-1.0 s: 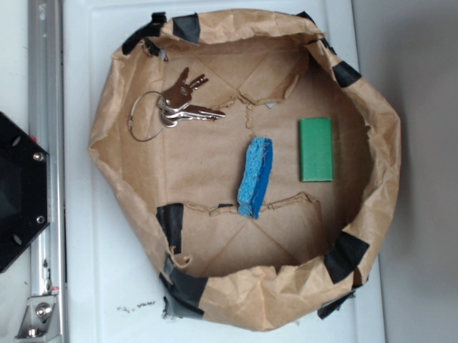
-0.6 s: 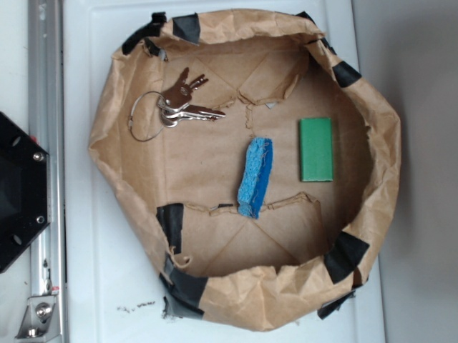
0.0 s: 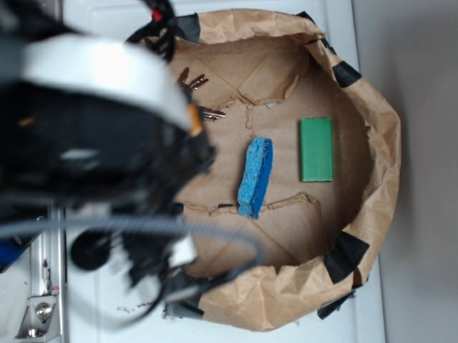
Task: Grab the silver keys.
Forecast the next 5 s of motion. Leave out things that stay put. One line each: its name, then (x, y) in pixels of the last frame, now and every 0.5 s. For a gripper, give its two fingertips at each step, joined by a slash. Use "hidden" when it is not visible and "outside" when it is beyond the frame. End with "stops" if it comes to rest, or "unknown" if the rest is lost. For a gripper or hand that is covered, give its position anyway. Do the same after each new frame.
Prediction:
black robot gripper: (118, 143)/(122, 222) (183, 101)/(198, 174) (188, 104)/(204, 171) (192, 107)/(210, 169) (182, 112)/(203, 171) (167, 118)/(192, 176) (158, 111)/(185, 171) (157, 86)/(183, 154) (163, 71)/(185, 139) (165, 72)/(184, 136) (165, 75)/(179, 136)

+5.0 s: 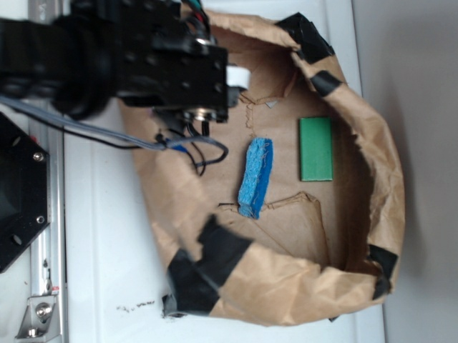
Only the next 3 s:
silver keys on a ring: hidden hidden hidden hidden hidden (175, 179) (234, 157)
black robot gripper: (165, 75)/(179, 136) (169, 82)/(175, 133) (172, 96)/(175, 118) (173, 103)/(176, 119) (177, 126)/(181, 143) (182, 149)/(185, 167) (243, 138)/(247, 155)

